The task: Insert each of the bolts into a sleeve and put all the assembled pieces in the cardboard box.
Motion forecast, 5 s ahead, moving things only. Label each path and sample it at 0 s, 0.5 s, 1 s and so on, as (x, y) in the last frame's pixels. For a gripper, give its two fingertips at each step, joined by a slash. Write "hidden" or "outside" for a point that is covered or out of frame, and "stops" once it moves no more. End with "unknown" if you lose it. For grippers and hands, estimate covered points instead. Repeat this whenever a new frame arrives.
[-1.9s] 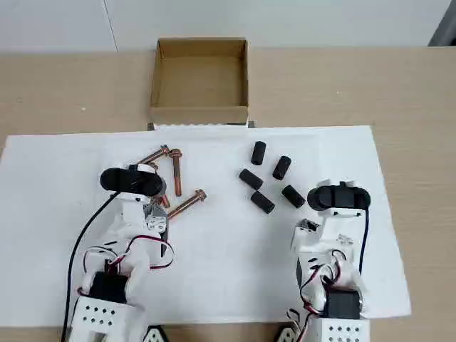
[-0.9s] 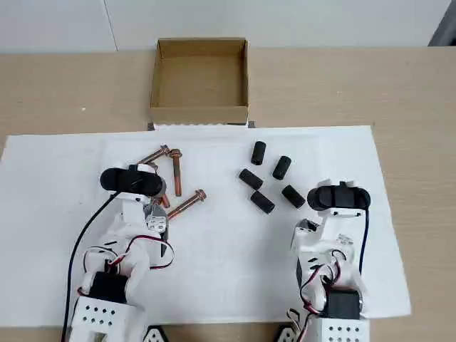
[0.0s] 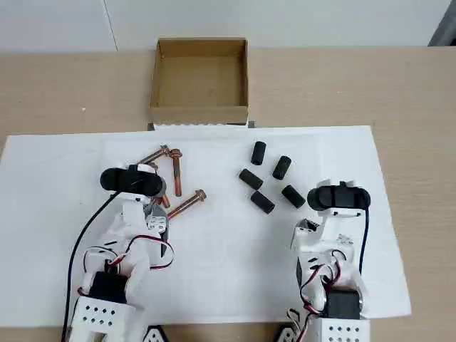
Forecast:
left gripper: (152, 202)/(156, 202) (152, 202)/(156, 202) (152, 195)/(157, 195) (148, 184)/(154, 185) (136, 179)/(143, 179) (119, 177)/(126, 177) (113, 177)/(120, 177) (113, 186)/(122, 186) (111, 199)/(126, 201) (109, 196)/(128, 197) (107, 193)/(130, 194)
right gripper: (309, 222)/(313, 223) (309, 222)/(313, 223) (309, 222)/(313, 223) (309, 222)/(313, 223) (309, 221)/(313, 223) (309, 221)/(313, 222) (315, 205)/(320, 207) (319, 184)/(327, 185) (312, 179)/(324, 177) (297, 188)/(314, 181) (281, 197)/(303, 185)

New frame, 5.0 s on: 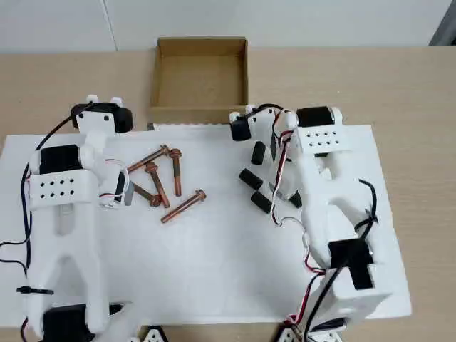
copper flange bolt: (177, 172) (177, 172) (177, 172) (177, 172) (177, 172) (177, 172) (176, 171) (175, 169) (173, 166) (174, 162) (176, 159)
black cylindrical sleeve: (293, 196) (293, 196) (294, 197) (299, 191) (313, 190) (325, 194) (326, 193) (327, 192) (328, 190) hidden hidden
left gripper: (107, 193)/(130, 194) (107, 193)/(130, 194) (107, 193)/(130, 194) (107, 197)/(131, 198) (114, 186)/(137, 187) (138, 160)/(160, 163) (159, 160)/(180, 163) (164, 159)/(180, 161) (168, 158)/(180, 160) (171, 152)/(182, 155) (172, 149)/(184, 151)
right gripper: (281, 197)/(303, 185) (282, 199)/(301, 187) (287, 201)/(300, 189) (292, 196)/(305, 186) (306, 193)/(320, 185) (318, 197)/(332, 190) (319, 196)/(333, 189) (320, 194)/(334, 188) (321, 191)/(335, 186) (322, 197)/(336, 192) (310, 202)/(325, 198)

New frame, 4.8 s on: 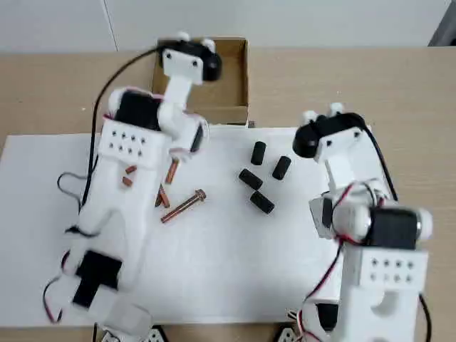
copper flange bolt: (176, 159) (177, 158) (178, 160) (187, 171) (204, 185) (211, 191) (211, 193) (215, 200) (223, 210) (229, 220) (245, 204)
black cylindrical sleeve: hidden hidden hidden (240, 213) (229, 216) (230, 216) (229, 215) (229, 216) (231, 219) (232, 223) (247, 207)
left gripper: (172, 148)/(183, 151) (172, 149)/(184, 151) (171, 151)/(185, 151) (175, 162)/(188, 157) (193, 176)/(207, 172) (200, 181)/(214, 177) (199, 181)/(213, 178) (203, 190)/(217, 186) (209, 199)/(224, 206) (212, 204)/(227, 228) (187, 207)/(199, 223)
right gripper: (322, 202)/(337, 197) (292, 203)/(306, 198) (261, 206)/(275, 199) (231, 215)/(246, 205) (218, 219)/(235, 209) (218, 218)/(234, 207) (218, 217)/(234, 207) (219, 218)/(235, 207) (220, 220)/(236, 208) (221, 222)/(237, 209) (236, 207)/(252, 197)

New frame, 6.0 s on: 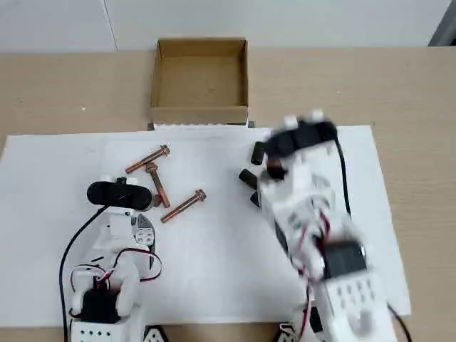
copper flange bolt: (276, 170) (246, 88) (226, 63) hidden hidden hidden hidden (237, 75) stops
black cylindrical sleeve: (278, 175) (252, 100) hidden hidden hidden (238, 85) stops
right gripper: (267, 177)/(284, 172) (239, 98)/(254, 92) (220, 74)/(233, 68) (219, 80)/(235, 72) (230, 98)/(249, 90) (241, 126)/(261, 127) (244, 139)/(265, 143) (245, 147)/(266, 151) (247, 150)/(266, 153) (253, 153)/(267, 155) (264, 162)/(279, 165)

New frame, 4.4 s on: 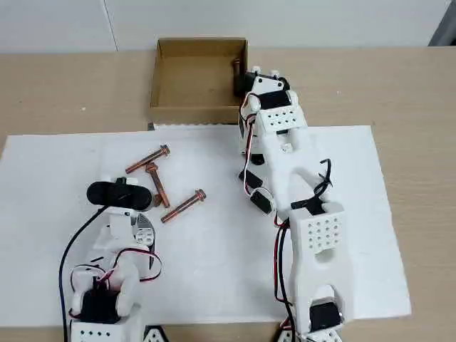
copper flange bolt: (185, 205) (185, 205) (185, 205) (185, 205) (185, 205) (185, 205) (184, 205) (183, 205) hidden hidden (189, 190)
black cylindrical sleeve: (258, 153) hidden hidden hidden hidden (286, 208) (285, 206) (285, 206) (287, 205) (288, 204) (294, 209)
left gripper: (138, 213)/(142, 213) (134, 210)/(139, 210) (130, 208)/(135, 208) (134, 203)/(142, 206) (143, 198)/(156, 206) (156, 193)/(172, 205) (176, 191)/(193, 206) (183, 191)/(198, 203) (187, 187)/(199, 197) (192, 182)/(199, 190) (190, 181)/(198, 189)
right gripper: (251, 151)/(265, 153) (262, 161)/(277, 163) (273, 170)/(289, 172) (278, 184)/(294, 185) (278, 200)/(294, 201) (278, 213)/(293, 213) (277, 211)/(293, 211) (277, 211)/(293, 211) (279, 211)/(295, 211) (280, 211)/(296, 210) (284, 215)/(302, 214)

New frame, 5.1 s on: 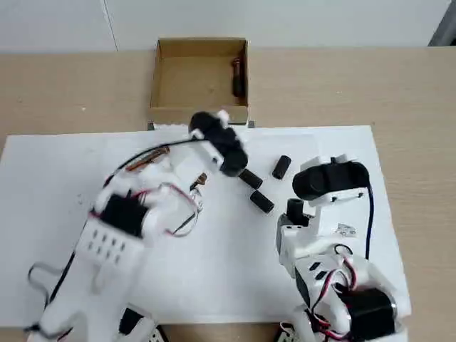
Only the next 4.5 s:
copper flange bolt: (189, 190) (173, 192) (171, 187) (174, 186) (188, 188) (193, 192) (197, 196) (204, 208) (215, 208) (228, 205)
black cylindrical sleeve: (295, 210) (274, 207) (235, 210) (218, 216) (215, 217) (215, 216) (214, 216) (214, 218) (221, 214) (229, 208)
left gripper: (190, 181)/(198, 189) (175, 180)/(186, 184) (167, 180)/(180, 177) (163, 179)/(176, 173) (176, 181)/(189, 175) (180, 184)/(194, 178) (184, 188)/(198, 182) (193, 199)/(206, 194) (187, 195)/(198, 193) (178, 188)/(186, 188)
right gripper: (284, 216)/(304, 215) (264, 208)/(281, 203) (227, 216)/(243, 206) (212, 221)/(227, 208) (209, 222)/(224, 209) (208, 222)/(224, 208) (207, 220)/(221, 207) (204, 219)/(218, 204) (210, 216)/(224, 201) (219, 212)/(233, 199)

